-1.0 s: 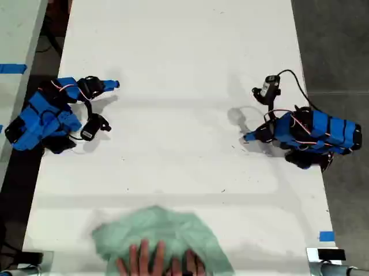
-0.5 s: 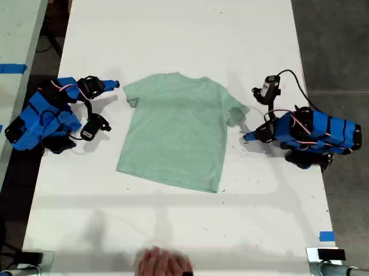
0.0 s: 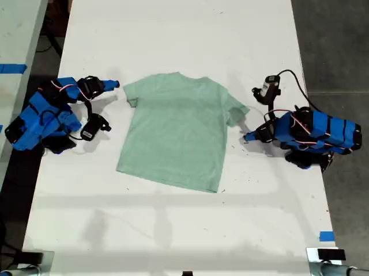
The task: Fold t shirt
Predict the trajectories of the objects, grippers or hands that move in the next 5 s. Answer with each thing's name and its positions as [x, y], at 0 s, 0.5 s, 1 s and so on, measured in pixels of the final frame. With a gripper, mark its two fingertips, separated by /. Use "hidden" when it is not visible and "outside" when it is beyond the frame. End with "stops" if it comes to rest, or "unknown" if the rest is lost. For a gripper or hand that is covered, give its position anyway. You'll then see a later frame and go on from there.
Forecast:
robot's left gripper: [115, 88]/[118, 86] [106, 79]/[107, 79] [101, 76]/[102, 75] [100, 76]/[101, 75] [98, 75]/[99, 74] [98, 75]/[99, 74] [98, 75]/[99, 74] [98, 75]/[99, 74] [95, 73]/[96, 72] [89, 70]/[89, 70] [89, 70]/[89, 70]
robot's right gripper: [249, 137]/[248, 138] [252, 129]/[251, 129] [288, 102]/[287, 98] [267, 92]/[260, 85] [252, 113]/[241, 108] [251, 111]/[249, 111] [205, 109]/[204, 109] [217, 101]/[203, 101] [242, 128]/[241, 128] [245, 133]/[242, 135] [246, 133]/[243, 134]

